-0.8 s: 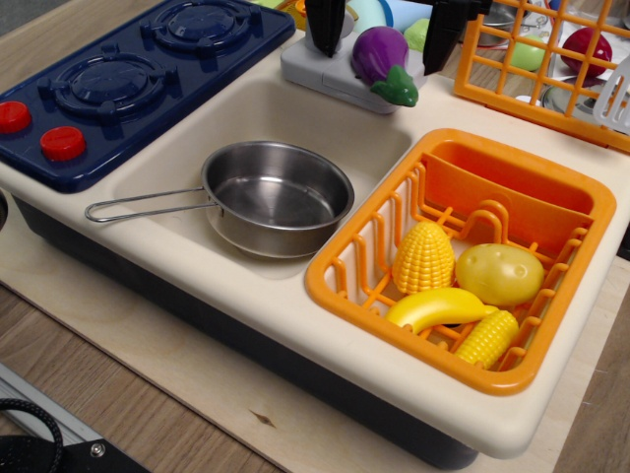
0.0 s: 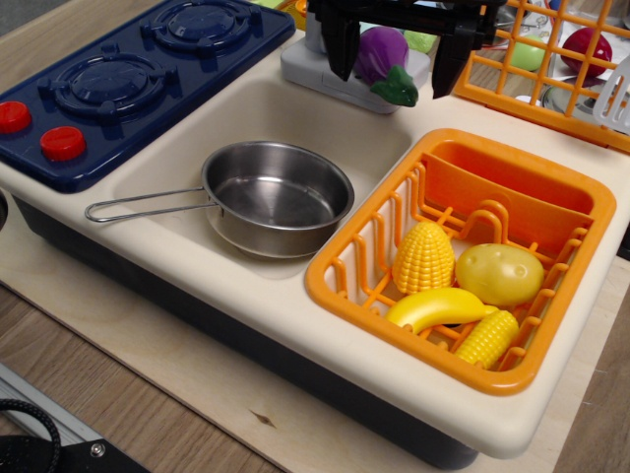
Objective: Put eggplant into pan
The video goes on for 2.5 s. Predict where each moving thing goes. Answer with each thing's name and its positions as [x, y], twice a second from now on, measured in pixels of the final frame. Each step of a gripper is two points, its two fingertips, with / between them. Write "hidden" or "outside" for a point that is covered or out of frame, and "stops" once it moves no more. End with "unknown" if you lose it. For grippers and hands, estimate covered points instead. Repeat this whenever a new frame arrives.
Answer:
purple toy eggplant: [384, 64] [387, 64] [386, 66] [401, 86] [330, 117] [296, 184]
black robot gripper: [344, 81]/[437, 99] [352, 95]/[436, 109] [352, 101]/[408, 107] [362, 123]/[421, 134] [289, 154]/[352, 165] [226, 182]/[311, 199]

